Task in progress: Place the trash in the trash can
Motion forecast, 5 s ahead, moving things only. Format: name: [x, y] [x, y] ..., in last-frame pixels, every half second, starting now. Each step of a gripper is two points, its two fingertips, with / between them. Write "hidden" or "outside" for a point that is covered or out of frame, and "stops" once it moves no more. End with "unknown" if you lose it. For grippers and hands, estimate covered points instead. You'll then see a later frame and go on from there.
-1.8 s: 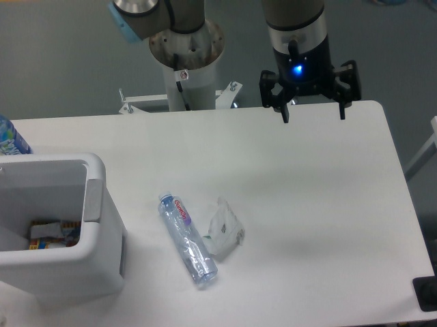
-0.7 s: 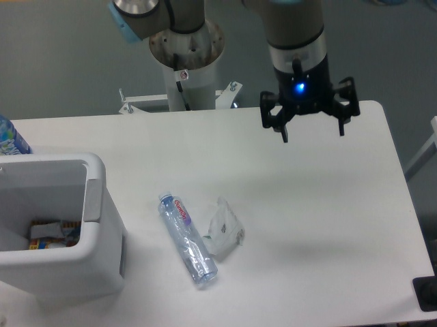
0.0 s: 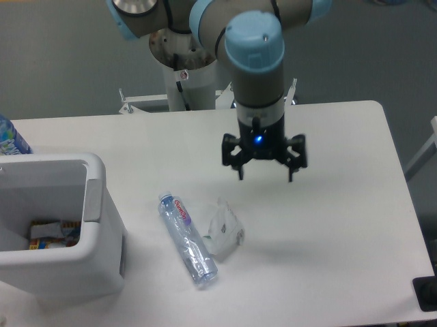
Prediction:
crumpled white plastic wrapper: [225, 230] [225, 230] [225, 230] [225, 230] [228, 237] [230, 237] [238, 253] [231, 269] [151, 253] [71, 224] [48, 224]
gripper: [287, 177]/[242, 176] [257, 209]/[217, 202] [244, 224]/[206, 216] [240, 227]/[202, 220] [236, 230]/[216, 227] [234, 228]/[234, 228] [247, 236]/[247, 236] [247, 251]/[247, 251] [172, 230]/[172, 230] [40, 193]/[40, 193] [58, 184]/outside

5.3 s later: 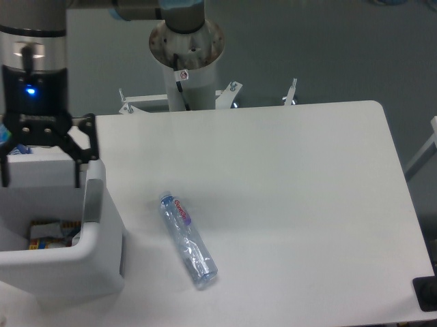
gripper: [71, 183]/[2, 182] [192, 192]/[139, 205] [247, 216]/[205, 234] [248, 244]/[210, 262] [237, 254]/[201, 270] [227, 257]/[192, 274] [219, 263]/[184, 278] [222, 267]/[187, 283] [223, 267]/[192, 281] [219, 268]/[194, 279] [220, 268]/[196, 278]

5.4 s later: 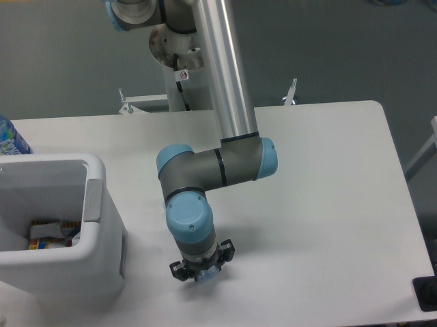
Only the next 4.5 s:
clear plastic water bottle: [190, 238] [192, 236] [204, 243] [215, 242] [196, 225] [139, 198] [64, 202] [37, 214] [34, 227] [31, 240]
gripper: [219, 268]/[197, 278] [219, 269]/[198, 278] [225, 271]/[204, 280] [266, 287]/[240, 301] [247, 238]/[214, 250] [167, 218]/[127, 226] [79, 222]/[35, 226] [55, 243]/[11, 246] [67, 245]/outside [151, 230]/[84, 248]

